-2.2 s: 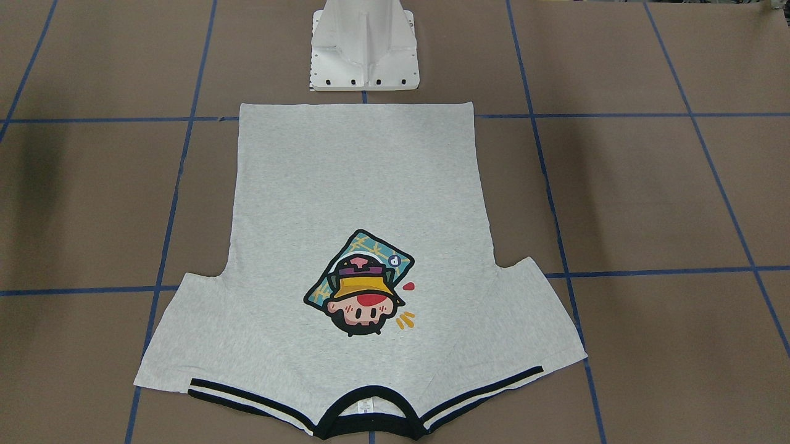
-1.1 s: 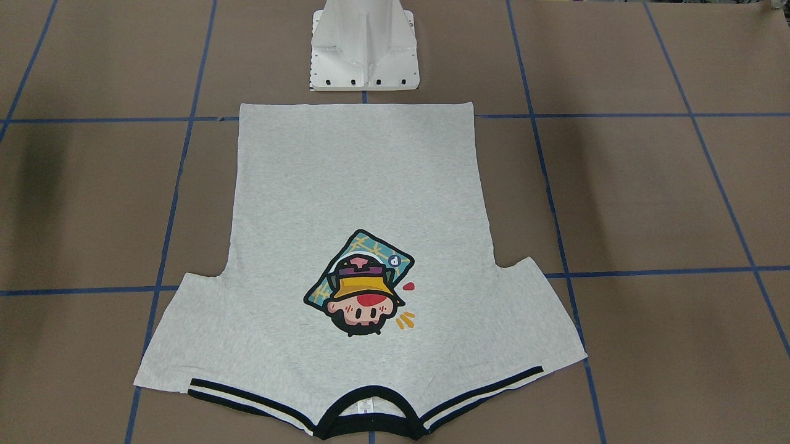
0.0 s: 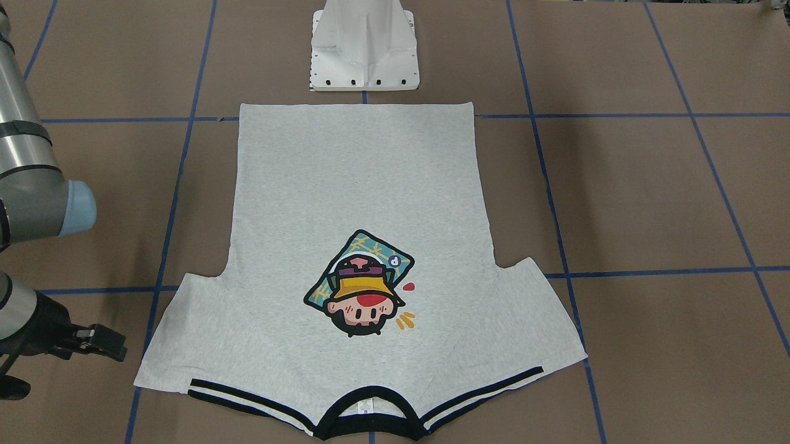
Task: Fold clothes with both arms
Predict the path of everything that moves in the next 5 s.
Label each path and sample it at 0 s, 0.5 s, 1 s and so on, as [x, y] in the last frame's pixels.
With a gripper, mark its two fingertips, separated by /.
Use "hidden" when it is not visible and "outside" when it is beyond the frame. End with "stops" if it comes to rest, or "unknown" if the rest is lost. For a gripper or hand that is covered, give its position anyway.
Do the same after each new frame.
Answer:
grey printed T-shirt: [360, 279] [360, 279] [360, 279] [360, 279] [360, 279] [362, 278] [365, 276] [374, 273] stops
robot's left gripper: outside outside outside outside outside outside outside outside outside outside/[789, 182] [745, 244]/[701, 236]
robot's right gripper: [125, 357]/[75, 355] [149, 387]/[109, 372] [163, 386]/[126, 372] [157, 386]/[131, 376] [159, 387]/[140, 380] [156, 384]/[155, 384] [211, 364]/[211, 364] [300, 360]/[300, 360] [309, 369]/[309, 369] [317, 375]/[302, 368] [315, 333]/[277, 315]

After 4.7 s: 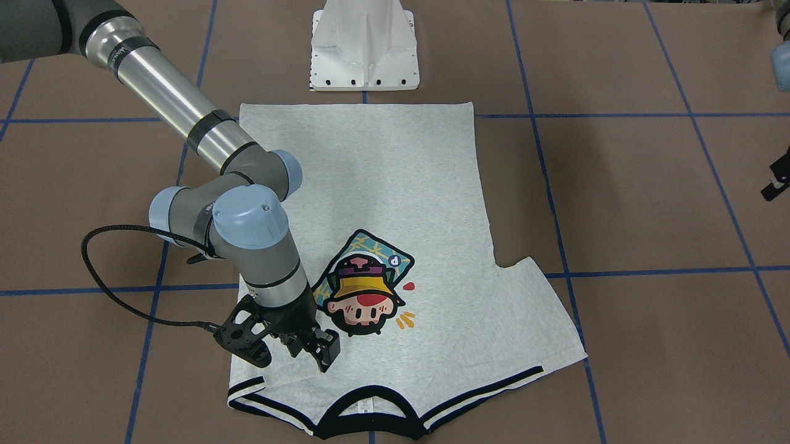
robot's left gripper: outside/[771, 196] [706, 265]/[665, 260] [627, 306]/[591, 308] [611, 319]/[576, 323] [597, 329]/[563, 333] [586, 336]/[557, 340] [581, 340]/[562, 343] [577, 347]/[563, 349] [557, 349]/[556, 349] [483, 331]/[482, 331] [451, 340]/[449, 340]
robot's right gripper: [324, 370]/[302, 358] [304, 312]/[265, 295] [281, 280]/[244, 267] [279, 279]/[242, 266] [279, 278]/[242, 265] [280, 277]/[243, 264] [282, 276]/[245, 263] [285, 275]/[248, 262] [283, 274]/[246, 262] [280, 273]/[243, 261] [276, 273]/[240, 261]

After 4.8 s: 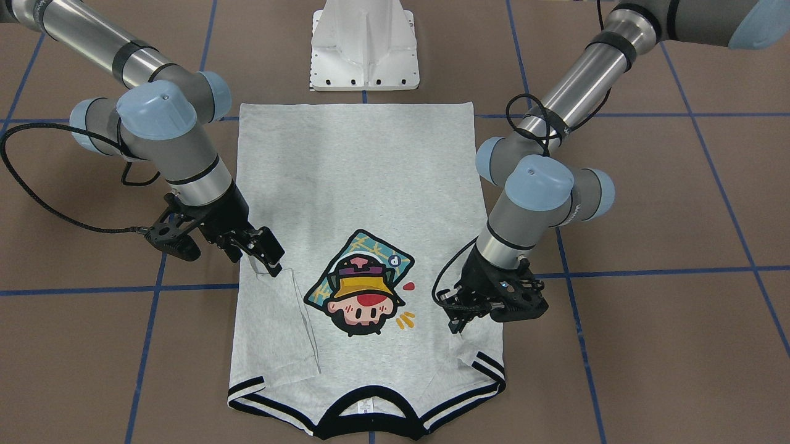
robot's left gripper: [451, 333]/[450, 333] [451, 356]/[450, 356] [457, 351]/[435, 355] [479, 280]/[439, 279] [488, 250]/[450, 245] [488, 249]/[450, 244] [488, 249]/[450, 244] [489, 250]/[451, 245] [491, 252]/[453, 248] [493, 253]/[455, 250] [495, 230]/[461, 228]
robot's right gripper: [276, 273]/[240, 261] [276, 273]/[240, 260] [273, 270]/[237, 257] [260, 217]/[227, 206] [271, 152]/[241, 139] [276, 123]/[249, 106] [267, 118]/[244, 101] [258, 116]/[237, 99] [253, 115]/[241, 105] [247, 108]/[247, 108] [247, 97]/[246, 96]

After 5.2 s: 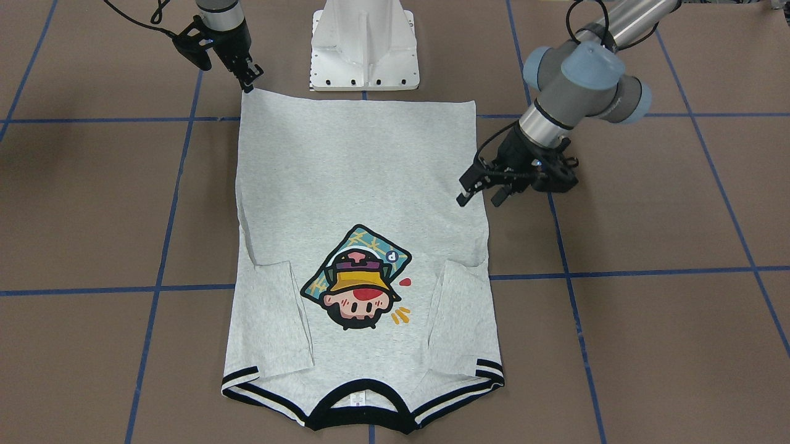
grey printed T-shirt: [362, 261] [352, 246] [351, 244] [351, 244] [351, 244] [350, 243] [349, 246] [349, 270] [350, 289] [352, 297] [354, 306]
robot's left gripper: [490, 186]/[459, 185] [480, 124]/[453, 129] [474, 102]/[449, 110] [469, 97]/[448, 104] [465, 98]/[451, 103] [454, 90]/[453, 91] [443, 80]/[443, 81] [446, 171]/[445, 172] [485, 259]/[484, 259] [499, 316]/[498, 316] [504, 336]/[503, 336]
robot's right gripper: [249, 86]/[248, 86] [242, 72]/[242, 72] [243, 71]/[242, 71] [244, 70]/[243, 70] [245, 69]/[244, 69] [246, 67]/[245, 66] [238, 87]/[237, 87] [233, 161]/[233, 161] [217, 254]/[216, 253] [210, 329]/[209, 328] [210, 346]/[210, 346]

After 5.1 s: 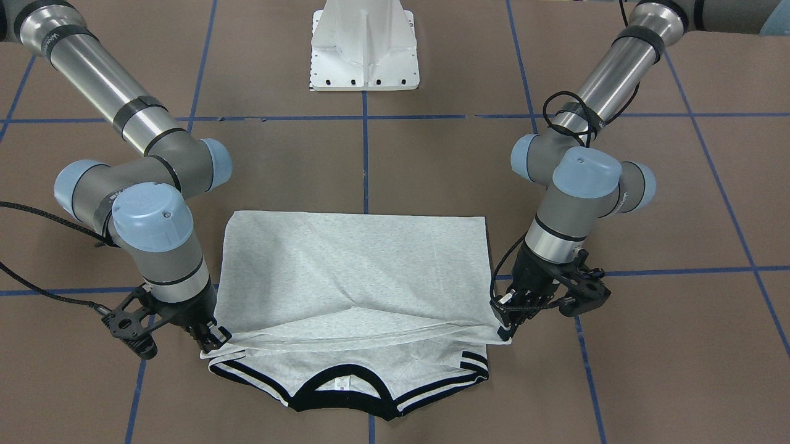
grey printed T-shirt: [354, 307] [353, 309] [353, 310] [353, 310] [353, 310] [352, 307] [333, 269] [315, 231] [301, 199] [296, 179] [294, 173]
robot's left gripper: [504, 338]/[503, 338] [502, 349]/[502, 349] [518, 349]/[504, 354] [534, 342]/[502, 352] [532, 341]/[501, 351] [534, 339]/[503, 349] [535, 338]/[503, 349] [525, 332]/[493, 341] [496, 266]/[466, 270] [461, 187]/[435, 190] [433, 159]/[409, 169]
robot's right gripper: [210, 348]/[209, 347] [205, 355]/[204, 354] [219, 359]/[207, 349] [234, 269]/[206, 246] [242, 230]/[219, 208] [254, 236]/[235, 216] [250, 225]/[249, 223] [241, 166]/[240, 165] [260, 68]/[258, 67] [268, 51]/[246, 39] [269, 79]/[239, 63]

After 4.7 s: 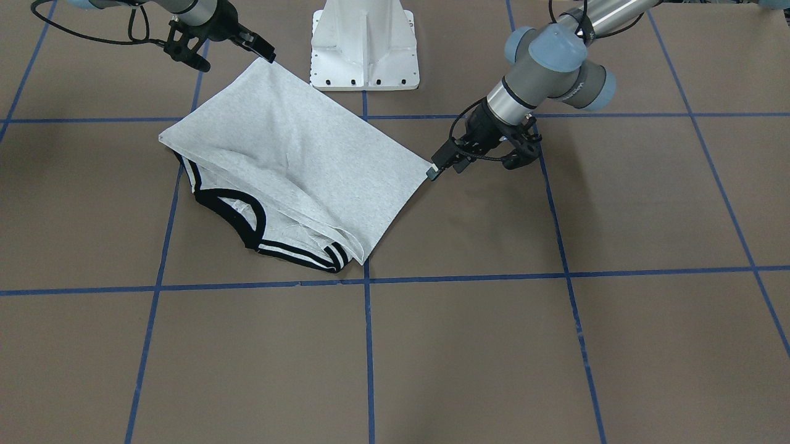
grey printed T-shirt: [294, 173] [294, 173] [294, 173] [294, 173] [294, 174] [312, 197] [332, 223] [346, 244] [350, 258] [352, 265] [352, 265]
robot's left gripper: [454, 174]/[429, 179] [430, 159]/[406, 169] [429, 166]/[409, 175] [424, 177]/[421, 178] [425, 179]/[425, 180] [435, 193]/[434, 194] [454, 249]/[453, 249] [442, 344]/[441, 345] [436, 364]/[426, 367] [452, 337]/[423, 344] [452, 332]/[423, 339]
robot's right gripper: [272, 59]/[242, 43] [267, 84]/[238, 67] [267, 87]/[238, 70] [267, 89]/[238, 71] [267, 92]/[238, 74] [268, 93]/[239, 76] [268, 99]/[240, 82] [270, 117]/[243, 100] [287, 138]/[260, 121] [301, 151]/[276, 133] [305, 160]/[284, 140]

